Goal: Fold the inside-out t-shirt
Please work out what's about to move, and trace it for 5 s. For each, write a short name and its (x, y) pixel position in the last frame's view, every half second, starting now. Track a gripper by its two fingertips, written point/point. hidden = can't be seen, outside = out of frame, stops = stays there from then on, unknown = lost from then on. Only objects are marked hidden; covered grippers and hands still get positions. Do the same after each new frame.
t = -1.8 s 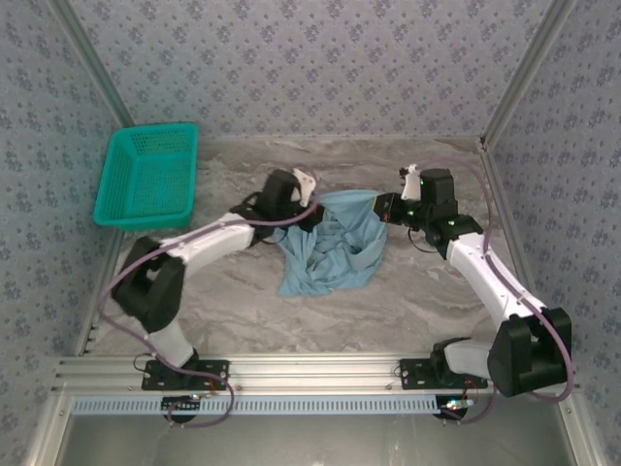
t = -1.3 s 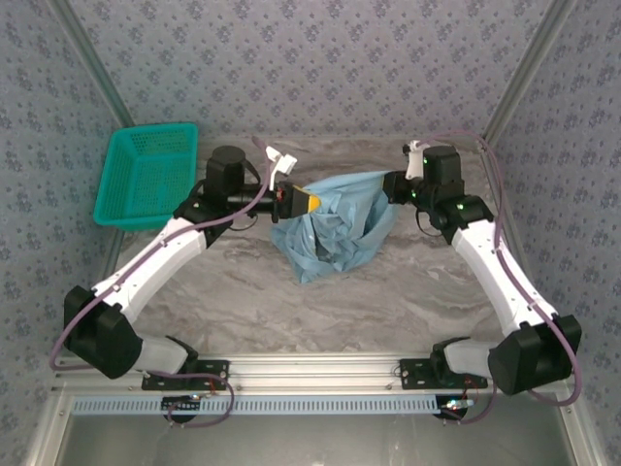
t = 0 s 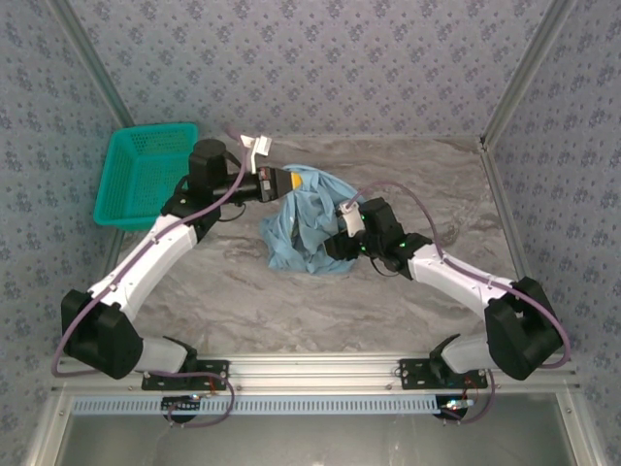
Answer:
light blue t-shirt: (310, 221) (309, 219) (304, 222) (316, 221) (326, 219) (323, 204) (287, 171) (287, 179) (320, 226) (326, 250) (323, 249)
robot's left gripper: (301, 179)/(301, 179) (298, 177)/(298, 177) (255, 177)/(270, 174) (286, 207)/(307, 216) (330, 228)/(339, 234) (271, 175)/(271, 175) (218, 120)/(218, 120) (186, 96)/(186, 96) (342, 198)/(342, 198) (343, 195)/(343, 195) (335, 187)/(335, 187)
robot's right gripper: (326, 243)/(339, 236) (327, 234)/(328, 233) (344, 181)/(344, 181) (344, 153)/(344, 153) (345, 153)/(345, 153) (379, 116)/(380, 116) (343, 90)/(343, 90) (344, 73)/(344, 73) (393, 156)/(400, 158) (366, 223)/(387, 217) (368, 228)/(368, 228)

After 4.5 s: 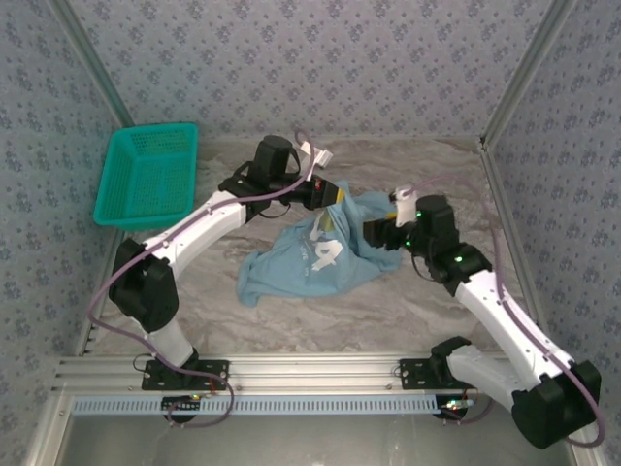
light blue t-shirt: (326, 250) (323, 249) (321, 254) (321, 248) (319, 241) (315, 247) (314, 256) (315, 255) (315, 255) (314, 253) (311, 252)
robot's left gripper: (343, 195)/(343, 195) (334, 186)/(334, 186) (300, 228)/(324, 237) (347, 256)/(364, 267) (310, 204)/(310, 204) (294, 238)/(297, 239) (313, 226)/(331, 245) (306, 221)/(325, 241) (331, 225)/(346, 246) (339, 218)/(339, 218) (338, 210)/(338, 210)
robot's right gripper: (365, 224)/(386, 218) (368, 228)/(369, 228) (366, 219)/(367, 219) (373, 210)/(373, 211) (393, 198)/(393, 198) (377, 226)/(377, 226) (365, 236)/(365, 236) (373, 233)/(373, 233) (372, 232)/(373, 232) (379, 228)/(389, 228) (346, 240)/(356, 234)

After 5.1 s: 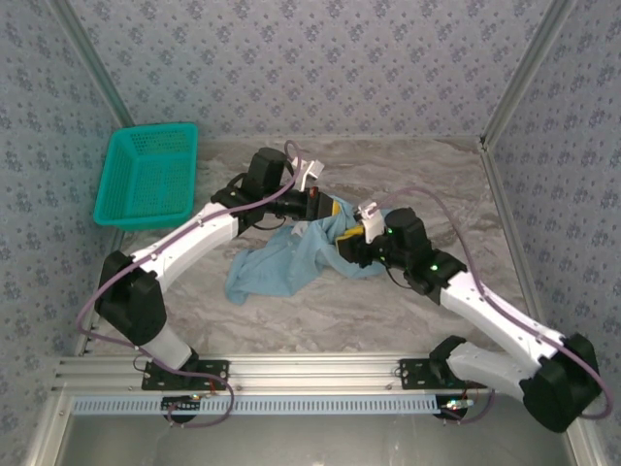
robot's left gripper: (338, 210)/(338, 210) (338, 210)/(338, 210) (321, 197)/(326, 197) (305, 217)/(324, 225) (333, 213)/(339, 217) (336, 211)/(336, 211) (336, 211)/(336, 211) (336, 210)/(336, 210) (314, 198)/(319, 198) (325, 222)/(333, 229) (340, 221)/(348, 230)
robot's right gripper: (338, 240)/(346, 234) (328, 233)/(334, 230) (351, 222)/(352, 222) (349, 205)/(349, 205) (350, 206)/(350, 206) (374, 211)/(383, 210) (347, 230)/(357, 226) (346, 222)/(347, 222) (361, 214)/(361, 214) (363, 206)/(363, 206) (363, 205)/(363, 205)

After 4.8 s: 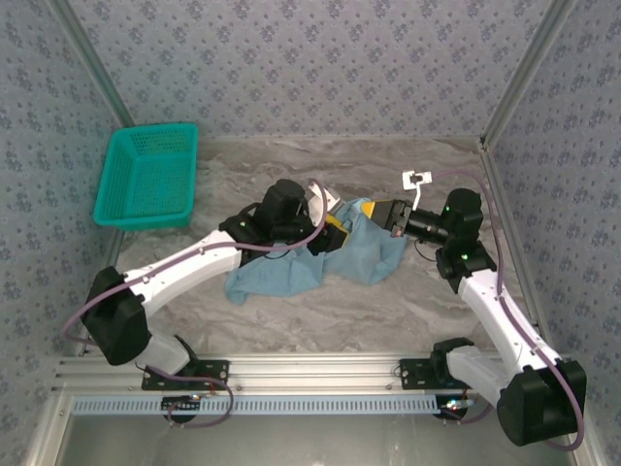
robot's left gripper: (340, 226)/(347, 234) (345, 221)/(352, 228) (340, 226)/(340, 226) (319, 225)/(319, 225) (315, 241)/(315, 241) (315, 245)/(315, 245) (309, 254)/(309, 254) stops
robot's right gripper: (363, 206)/(363, 206) (364, 205)/(364, 205) (385, 200)/(386, 200) (387, 207)/(387, 207) (381, 218)/(384, 220) (357, 240)/(368, 242) (344, 247)/(353, 248) (336, 251)/(344, 251) (333, 249)/(344, 248) (337, 256)/(342, 255) (365, 235)/(365, 235)

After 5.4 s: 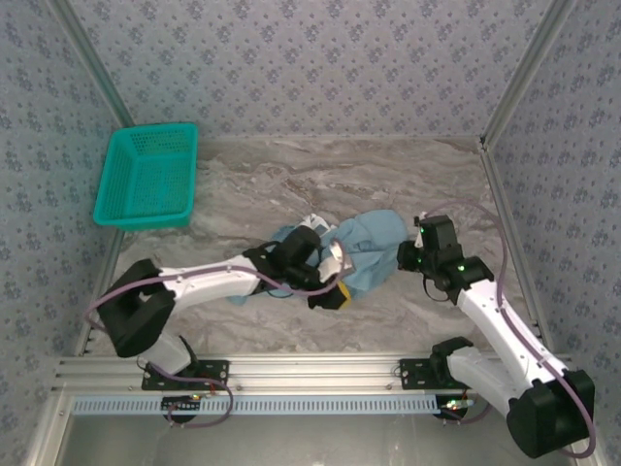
light blue t-shirt: (321, 255) (321, 258) (320, 260) (317, 236) (310, 193) (308, 176) (305, 158) (303, 167) (302, 194) (301, 220) (301, 231)
robot's left gripper: (348, 297)/(349, 302) (317, 242)/(329, 253) (267, 230)/(286, 228) (285, 228)/(285, 228) (220, 144)/(220, 144) (197, 158)/(197, 158) (202, 122)/(202, 122) (177, 113)/(177, 113) (190, 231)/(204, 224) (309, 238)/(327, 245) (364, 258)/(372, 268)
robot's right gripper: (402, 250)/(406, 251) (380, 228)/(401, 231) (371, 211)/(397, 213) (382, 212)/(383, 212) (415, 139)/(416, 139) (413, 147)/(414, 147) (422, 121)/(422, 121) (402, 111)/(402, 111) (356, 218)/(357, 218) (340, 231)/(340, 231) (383, 244)/(392, 244)

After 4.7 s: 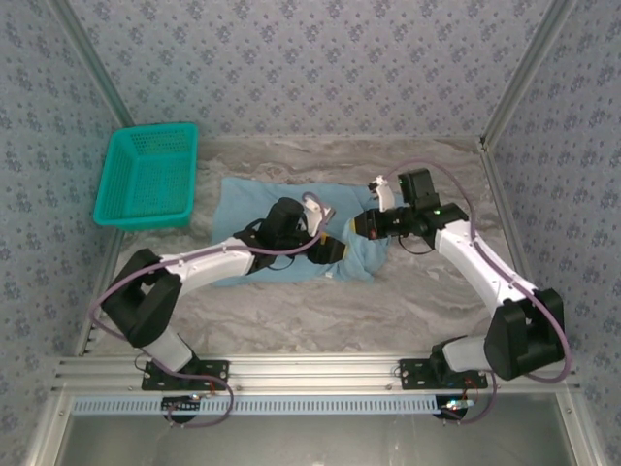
robot's left gripper: (333, 241)/(346, 249) (355, 257)/(364, 269) (344, 253)/(354, 262) (332, 234)/(332, 234) (302, 236)/(302, 236) (310, 238)/(325, 247) (337, 231)/(347, 246) (346, 230)/(346, 230) stops
robot's right gripper: (352, 227)/(352, 227) (392, 254)/(409, 255) (371, 261)/(386, 265) (382, 238)/(383, 238) (370, 230)/(371, 230) (349, 257)/(349, 257) (350, 258)/(350, 258) (380, 229)/(391, 228) (365, 249)/(376, 243) (344, 260)/(348, 257) (347, 244)/(354, 241)

